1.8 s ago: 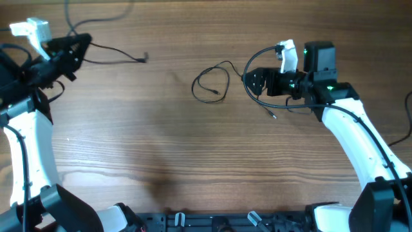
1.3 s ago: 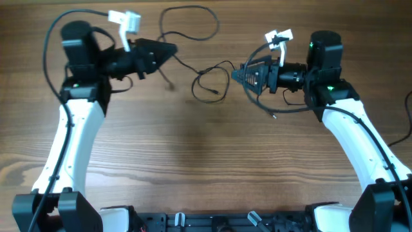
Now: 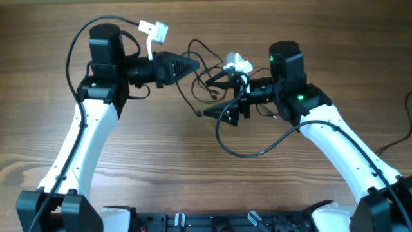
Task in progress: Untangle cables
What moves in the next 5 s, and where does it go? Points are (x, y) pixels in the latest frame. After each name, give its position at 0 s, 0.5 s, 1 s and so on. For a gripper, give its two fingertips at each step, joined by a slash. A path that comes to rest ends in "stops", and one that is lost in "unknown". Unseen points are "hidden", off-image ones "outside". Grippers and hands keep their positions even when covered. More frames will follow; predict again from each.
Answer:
thick black cable: (198, 73) (202, 77) hidden hidden hidden (382, 46) stops
thin black cable: (229, 84) (229, 84) (229, 84) (229, 84) (229, 84) (229, 84) (222, 82) (205, 76) (212, 70) (257, 65) (301, 59)
robot's left gripper: (198, 65)/(198, 65) (209, 57)/(209, 57) (188, 56)/(197, 40) (185, 61)/(194, 43) (185, 62)/(194, 43) (185, 62)/(194, 43) (185, 62)/(194, 43) (184, 58)/(193, 40) (146, 60)/(153, 39) (137, 78)/(156, 56) (131, 88)/(151, 65)
robot's right gripper: (205, 113)/(207, 85) (191, 101)/(197, 89) (286, 45)/(287, 45) (394, 41)/(394, 41) (362, 48)/(394, 49) (318, 38)/(339, 55) (248, 113)/(268, 112) (231, 99)/(231, 99) (269, 105)/(269, 105) (322, 95)/(322, 95) (279, 80)/(308, 81)

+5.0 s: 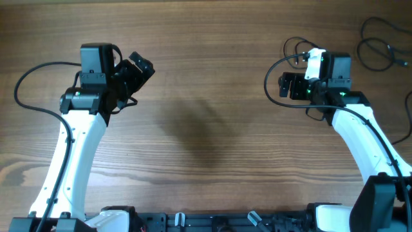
thin black cable: (301, 59) (304, 68) (308, 78) (307, 101) (261, 93) (281, 122) (281, 95) (285, 72) (306, 70) (320, 78) (328, 87)
robot's right gripper: (279, 80)/(308, 81) (280, 58)/(309, 57) (287, 55)/(299, 54) (286, 73)/(286, 73) (261, 64)/(261, 63) (276, 89)/(277, 89) (289, 55)/(289, 54) (282, 81)/(283, 81) (308, 67)/(308, 67) (362, 74)/(362, 74) (404, 73)/(404, 73)

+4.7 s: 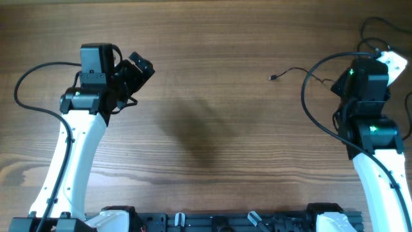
thin black cable: (325, 82) (330, 90) (335, 98) (340, 105) (341, 105) (342, 105) (332, 95) (327, 89) stops
robot's right gripper: (364, 74)/(364, 74) outside (331, 83)/(332, 83) (314, 68)/(347, 73) (351, 121)/(369, 135) (350, 131)/(364, 142) (323, 105)/(333, 112) (342, 94)/(378, 98) (325, 128)/(358, 132) (312, 136)/(352, 127) (298, 127)/(334, 116)

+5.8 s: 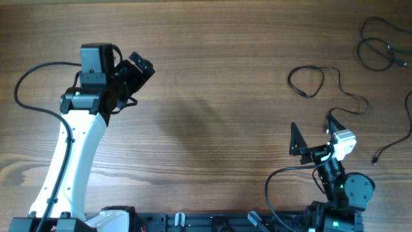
robot's left gripper: (130, 89)/(151, 65) (130, 89)/(151, 65) (130, 89)/(151, 65) (130, 89)/(151, 65) (111, 101)/(135, 78) (105, 154)/(132, 145) (98, 145)/(126, 137) (115, 121)/(145, 120) (122, 123)/(153, 125) (117, 123)/(150, 125) (117, 123)/(150, 125)
robot's right gripper: (293, 124)/(326, 116) (298, 121)/(330, 117) (301, 119)/(334, 118) stops

